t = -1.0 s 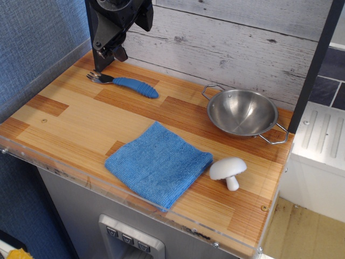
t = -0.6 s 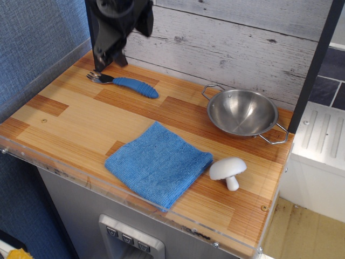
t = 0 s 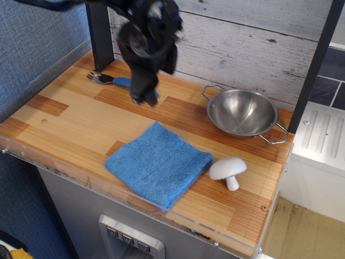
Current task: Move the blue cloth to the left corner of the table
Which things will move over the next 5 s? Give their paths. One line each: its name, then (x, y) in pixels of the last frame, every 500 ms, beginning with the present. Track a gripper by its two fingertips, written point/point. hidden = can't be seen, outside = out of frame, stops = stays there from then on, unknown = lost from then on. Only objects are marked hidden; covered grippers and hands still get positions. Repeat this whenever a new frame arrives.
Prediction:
blue cloth: (158, 164) (158, 164) (158, 164) (158, 164) (158, 164) (156, 163) (146, 156) (111, 141) (79, 121) (55, 118) (51, 118)
black robot gripper: (148, 104)/(168, 73) (182, 146)/(196, 113) (196, 174)/(209, 142) (183, 177)/(197, 145) (169, 183)/(185, 152) (165, 188)/(182, 159) (153, 180)/(171, 153) (118, 163)/(134, 137) (87, 140)/(101, 116) (60, 132)/(73, 108) (57, 130)/(70, 106)

